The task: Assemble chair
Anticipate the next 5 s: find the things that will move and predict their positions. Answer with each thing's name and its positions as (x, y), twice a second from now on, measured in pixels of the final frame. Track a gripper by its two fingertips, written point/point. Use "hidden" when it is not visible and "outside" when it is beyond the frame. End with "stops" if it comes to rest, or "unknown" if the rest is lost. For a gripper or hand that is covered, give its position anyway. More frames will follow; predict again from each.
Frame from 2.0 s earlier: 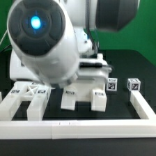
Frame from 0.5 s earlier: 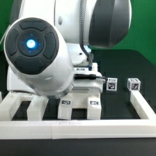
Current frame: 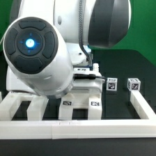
gripper: (53, 90)/(68, 90) (47, 90)/(73, 91) (45, 92)/(71, 93) (37, 82)/(68, 81) (23, 66)/(52, 65) (21, 76)/(49, 75) (20, 92)/(47, 92) (22, 97)/(49, 97) (21, 97)/(48, 97) (17, 95)/(45, 95) (12, 95)/(39, 95)

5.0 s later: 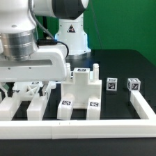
white chair backrest: (27, 98) (27, 98) (28, 98) (28, 98) (28, 98) (20, 99) (18, 99) (18, 99) (18, 99) (19, 99) (20, 83)
gripper: (12, 95)/(39, 95) (15, 99)/(41, 99) (16, 99)/(43, 99) (21, 100)/(48, 100) (18, 101)/(45, 101) (9, 102)/(36, 102) (12, 100)/(39, 101) (18, 104)/(45, 104) (22, 105)/(40, 105) (25, 105)/(37, 105) (22, 94)/(34, 94)

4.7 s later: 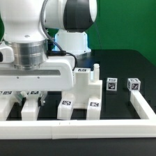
white chair backrest: (20, 99) (21, 73) (31, 57) (46, 52) (56, 51) (62, 51) (69, 52) (76, 54) (81, 57) (82, 63) (82, 70)
gripper: (25, 105)/(37, 105) (22, 80)/(35, 79) (29, 64)/(42, 64) (50, 55)/(62, 55) (61, 56)/(74, 56) (70, 55)/(84, 55) (88, 58)/(101, 59) (90, 57)/(103, 58) (90, 59)/(103, 60) (91, 64)/(103, 65) (90, 72)/(102, 74)

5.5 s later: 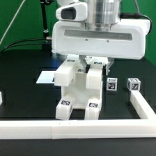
white chair backrest: (82, 70) (80, 75) stops
gripper: (90, 73)/(102, 74) (85, 73)/(106, 75) (82, 73)/(110, 75) (82, 73)/(110, 75) (87, 57)/(116, 59) (117, 42)/(145, 42) (127, 46)/(153, 47) (130, 50)/outside (130, 63)/(153, 65) (130, 71)/(153, 73) (125, 72)/(147, 76)

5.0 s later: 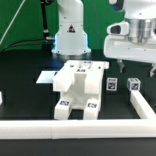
white tagged cube nut: (134, 85) (134, 85) (134, 85) (137, 86) (137, 86) (138, 73) (130, 54) (118, 50) (117, 49) (101, 57) (98, 59)
gripper: (125, 72)/(147, 76) (128, 79)/(149, 82) (128, 83)/(149, 86) (131, 83)/(147, 86) (134, 84)/(143, 86) (135, 77)/(144, 78) (124, 43)/(134, 43) (114, 49)/(125, 49) (110, 48)/(122, 48) (94, 54)/(106, 54) (92, 58)/(104, 58)

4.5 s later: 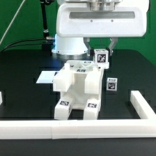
white chair seat with legs: (79, 95) (79, 94) (79, 94) (80, 95) (80, 95) (80, 95) (80, 95) (80, 95) (80, 95) (81, 95) (83, 95)
white chair backrest: (80, 75) (80, 75) (80, 75) (80, 75) (80, 75) (80, 75) (80, 75) (80, 75) (80, 75) (81, 76) (83, 76)
white tagged cube nut: (101, 57) (98, 59) (96, 61) (97, 63) (97, 63) (97, 63) (97, 63) (97, 63) (96, 63) (96, 63) (97, 63)
gripper: (94, 54)/(106, 54) (92, 58)/(104, 58) (88, 59)/(100, 59) (89, 62)/(101, 62) (83, 62)/(107, 62) (82, 62)/(108, 62) (83, 63)/(110, 63) (90, 63)/(102, 63) (90, 63)/(102, 63) (91, 62)/(102, 64) (93, 62)/(103, 64)

